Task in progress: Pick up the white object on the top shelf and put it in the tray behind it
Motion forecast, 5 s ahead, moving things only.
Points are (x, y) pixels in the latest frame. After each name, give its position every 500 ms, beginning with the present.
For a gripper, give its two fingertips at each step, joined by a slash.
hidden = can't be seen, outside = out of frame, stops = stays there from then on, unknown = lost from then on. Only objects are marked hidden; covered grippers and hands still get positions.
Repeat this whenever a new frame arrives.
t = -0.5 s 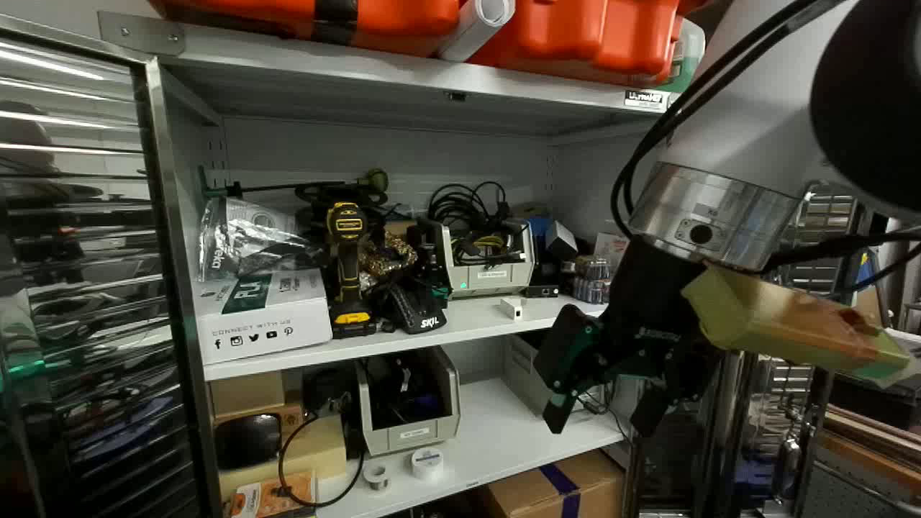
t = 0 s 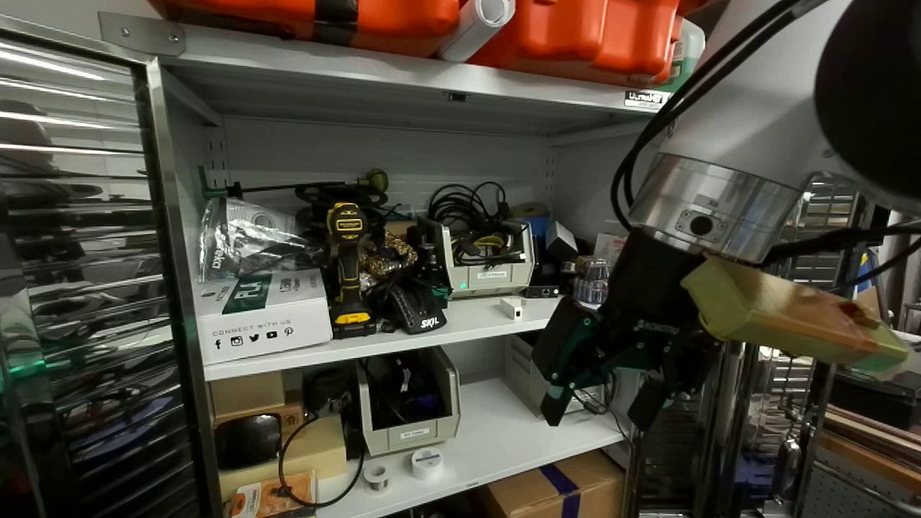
small white adapter: (511, 308) (511, 308) (511, 308) (511, 308) (511, 308) (511, 308) (511, 308) (517, 309) (523, 311) (531, 309) (538, 299)
gripper: (629, 419)/(548, 414) (628, 418)/(550, 414) (588, 365)/(524, 357) (559, 331)/(508, 323) (533, 308)/(489, 299) (524, 308)/(483, 302) (532, 302)/(493, 298) (523, 316)/(490, 315) (516, 316)/(504, 317) (539, 321)/(531, 322) (544, 305)/(534, 306)

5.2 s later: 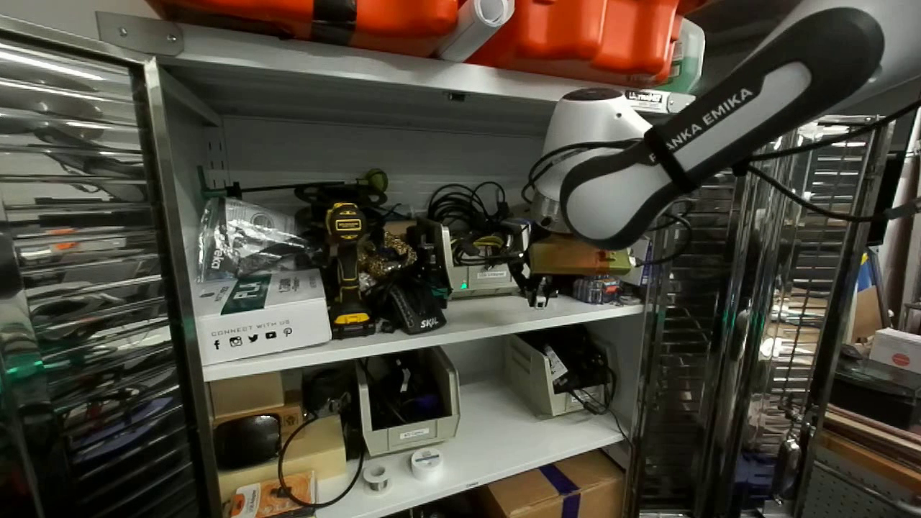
small white adapter: (540, 296) hidden hidden hidden hidden (489, 240) (489, 242) (496, 242) stops
gripper: (542, 302)/(532, 302) (534, 255)/(525, 254) (525, 223)/(517, 221) (518, 208)/(511, 204) (507, 212)/(501, 208) (500, 244)/(476, 230) (489, 255)/(457, 237) (495, 269)/(460, 253) (518, 275)/(474, 261) (572, 263)/(510, 252) (670, 237)/(600, 222)

